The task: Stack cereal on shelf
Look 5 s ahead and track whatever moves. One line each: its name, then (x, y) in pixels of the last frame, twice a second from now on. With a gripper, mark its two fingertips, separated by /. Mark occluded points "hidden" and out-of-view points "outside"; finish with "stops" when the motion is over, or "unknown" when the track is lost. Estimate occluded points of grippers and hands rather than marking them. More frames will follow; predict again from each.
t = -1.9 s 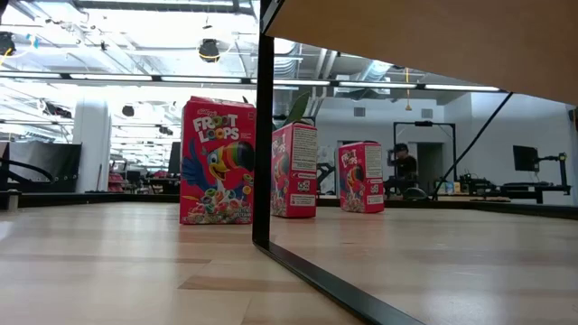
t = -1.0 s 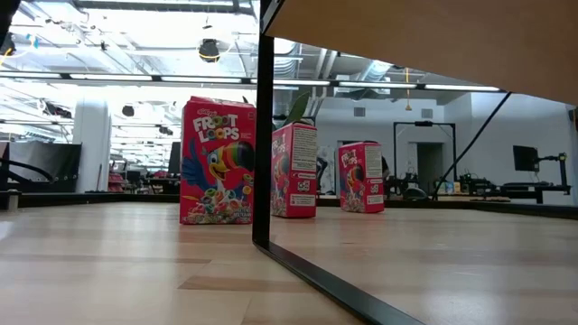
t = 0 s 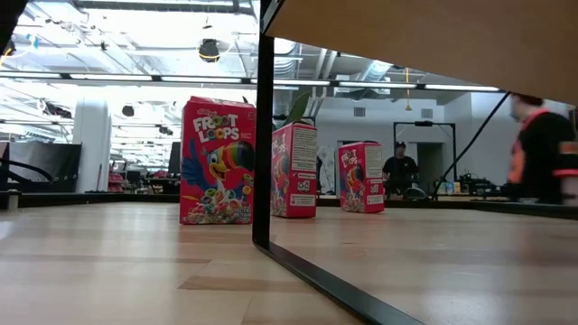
robot's left gripper: outside outside outside outside outside outside outside outside outside (294, 9)/outside (318, 82)/(294, 78)

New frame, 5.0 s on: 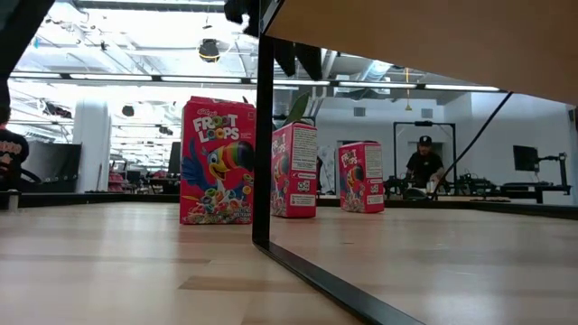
red Froot Loops cereal box: (293, 170) (293, 170) (293, 170) (298, 170) (302, 162) (319, 82) hidden hidden hidden hidden hidden
robot's left gripper: (318, 82)/(294, 78) (311, 123)/(280, 123) (309, 138)/(277, 139) (306, 156)/(283, 157) (299, 154)/(286, 154) (298, 83)/(292, 75) outside outside outside outside outside

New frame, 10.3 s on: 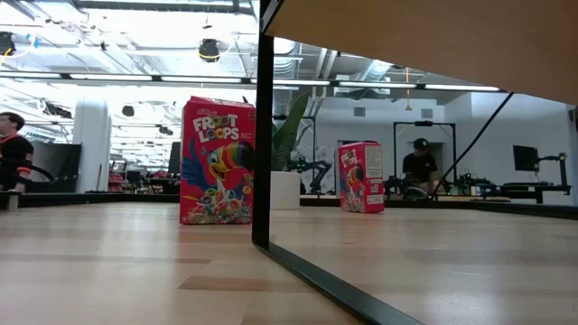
robot's left gripper: outside outside outside outside outside outside (239, 36)/(232, 16) (241, 79)/(230, 71) (234, 108)/(225, 105) (228, 117)/(222, 112) (218, 132)/(212, 127)

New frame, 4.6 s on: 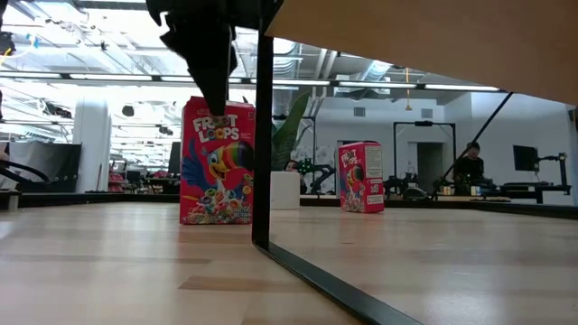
robot's left gripper: (225, 122)/(218, 117) (219, 131)/(214, 127) (217, 130)/(214, 127) (241, 36)/(243, 16) outside outside outside outside outside outside outside

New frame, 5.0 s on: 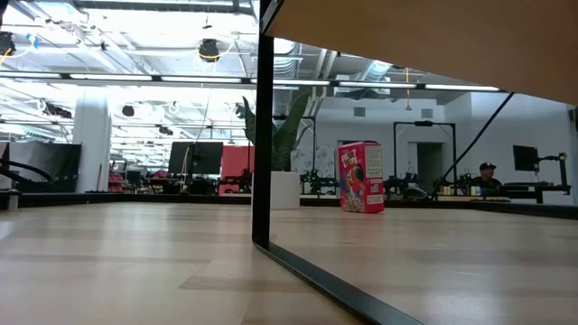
robot's left gripper: outside outside outside outside outside outside outside outside outside outside (316, 33)/(314, 21)

